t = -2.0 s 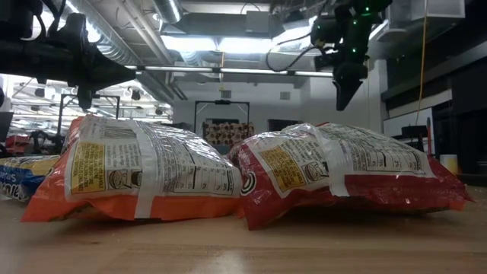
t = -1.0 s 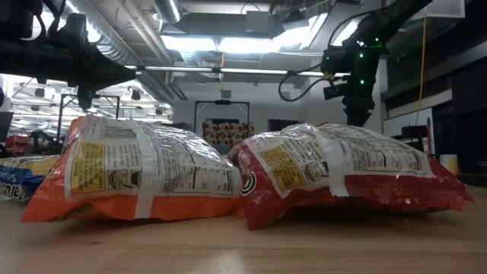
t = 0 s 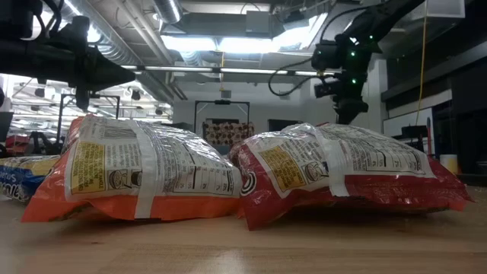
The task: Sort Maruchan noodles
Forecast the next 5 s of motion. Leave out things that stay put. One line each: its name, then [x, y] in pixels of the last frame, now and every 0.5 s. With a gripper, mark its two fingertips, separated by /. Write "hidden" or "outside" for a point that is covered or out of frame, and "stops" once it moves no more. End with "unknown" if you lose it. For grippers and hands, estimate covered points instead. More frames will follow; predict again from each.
robot's right gripper: [338, 134]/[338, 134] [317, 127]/[316, 125] [316, 144]/[316, 138] [316, 136]/[316, 136] [328, 123]/[329, 120] [355, 146]/[358, 144] [317, 138]/[321, 137] [296, 125]/[298, 125] [295, 148]/[297, 147] [300, 147]/[302, 146] [277, 111]/[279, 117]

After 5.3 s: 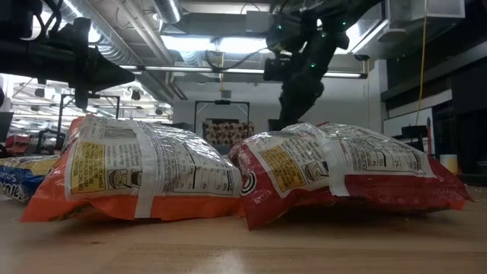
blue noodle packet: hidden hidden hidden hidden hidden hidden hidden hidden [211, 155] [215, 133] [224, 121]
robot's right gripper: [278, 133]/[277, 133] [262, 160]/[263, 158] [263, 177]/[263, 173] [263, 177]/[263, 177] [240, 137]/[240, 137] [252, 161]/[249, 159] [240, 179]/[240, 171] [239, 182]/[239, 182] [234, 149]/[234, 149] [232, 117]/[232, 117] [227, 93]/[227, 93]

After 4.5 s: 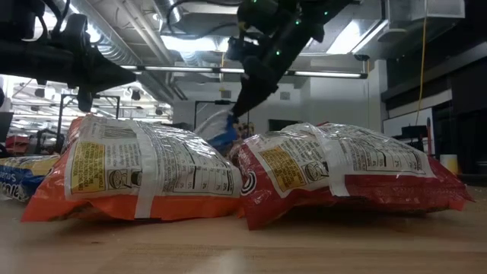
blue noodle packet: [215, 133] [224, 121] [221, 96] [225, 126] hidden hidden hidden hidden hidden hidden hidden
robot's right gripper: [232, 117]/[232, 117] [227, 93]/[227, 93] [229, 69]/[229, 69] [228, 106]/[228, 106] [244, 133]/[245, 133] [243, 128]/[246, 129] [264, 132]/[256, 136] [275, 156]/[248, 150] [271, 181]/[242, 173] [256, 183]/[249, 180] [241, 166]/[241, 166]

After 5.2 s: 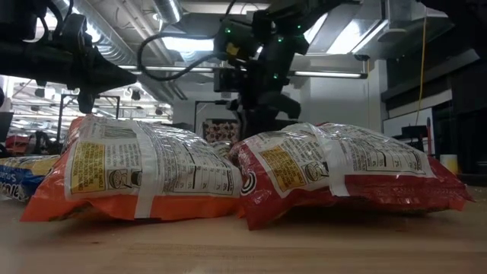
robot's right gripper: [240, 156]/[240, 156] [237, 136]/[237, 136] [243, 117]/[243, 117] [250, 152]/[240, 151] [247, 181]/[238, 167] [247, 183]/[244, 170] [245, 179]/[243, 171] [237, 148]/[236, 144] [240, 112]/[241, 109] [233, 136]/[231, 135] [237, 159]/[239, 152]

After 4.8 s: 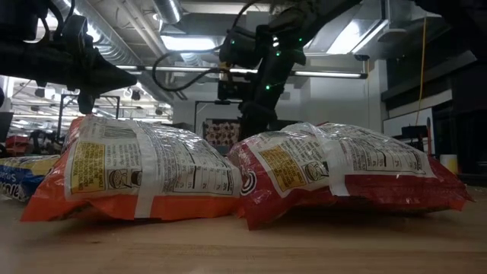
blue noodle packet: hidden hidden hidden hidden hidden [218, 167] [212, 148] [213, 104] [231, 132] [231, 139] [231, 150]
robot's right gripper: [237, 159]/[238, 153] [233, 155]/[236, 146] [244, 160]/[249, 156] [241, 172]/[242, 165] [241, 175]/[243, 167] [241, 170]/[241, 169] [234, 152]/[234, 152] [225, 101]/[225, 101] [241, 127]/[241, 127] [240, 135]/[240, 134] [243, 136]/[241, 134]

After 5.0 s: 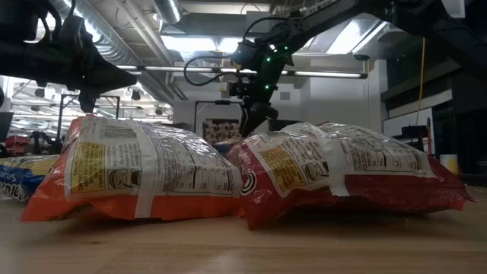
orange noodle packet: [137, 170] [137, 170] [137, 170] [137, 170] [137, 170] [136, 172] [135, 173] [146, 146] [170, 127] [174, 103] [157, 94]
robot's left gripper: [136, 80]/[136, 80] [136, 80]/[136, 80] [135, 80]/[135, 79] [133, 79]/[132, 79] [133, 80]/[133, 79] [133, 80]/[133, 79] [133, 80]/[133, 79] [132, 79]/[132, 78] [133, 79]/[132, 78] [131, 36]/[131, 36] [126, 27]/[126, 27]
robot's right gripper: [243, 136]/[241, 134] [235, 109]/[232, 107] [211, 63]/[194, 78] [188, 82]/[165, 106] [193, 115]/[169, 147] [192, 118]/[170, 159] [175, 147]/[170, 160] [174, 137]/[174, 138] [184, 111]/[184, 111] [197, 98]/[197, 98] [175, 89]/[175, 89]

